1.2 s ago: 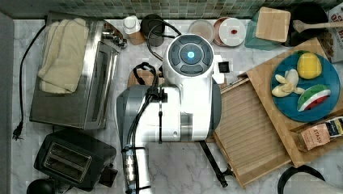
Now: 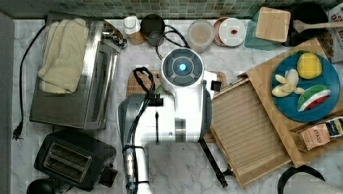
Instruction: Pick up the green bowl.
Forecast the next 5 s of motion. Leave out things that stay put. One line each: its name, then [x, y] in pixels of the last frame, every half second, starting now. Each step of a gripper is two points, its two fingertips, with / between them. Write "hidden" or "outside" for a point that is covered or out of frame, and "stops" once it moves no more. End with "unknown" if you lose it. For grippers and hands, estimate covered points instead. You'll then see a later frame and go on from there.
green bowl: [168, 95] hidden [168, 95] [168, 95] [168, 95] [168, 95] [168, 95] [167, 96] [166, 100] hidden [160, 105]
gripper: [178, 92]/[175, 88] [178, 104]/[173, 95] [179, 120]/[169, 99] [175, 113]/[167, 92] [174, 117]/[167, 95] [175, 117]/[170, 96] [173, 123]/[168, 103] [172, 118]/[169, 105] [170, 114]/[169, 110] [169, 128]/[168, 124] [169, 125]/[167, 121]

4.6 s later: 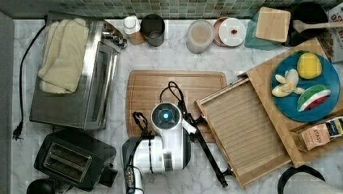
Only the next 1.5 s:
green bowl: hidden [160, 105] [168, 96] [181, 88]
gripper: [170, 132]/[169, 128] [169, 123]/[167, 119] [178, 114]/[175, 109] [192, 109]/[189, 104]

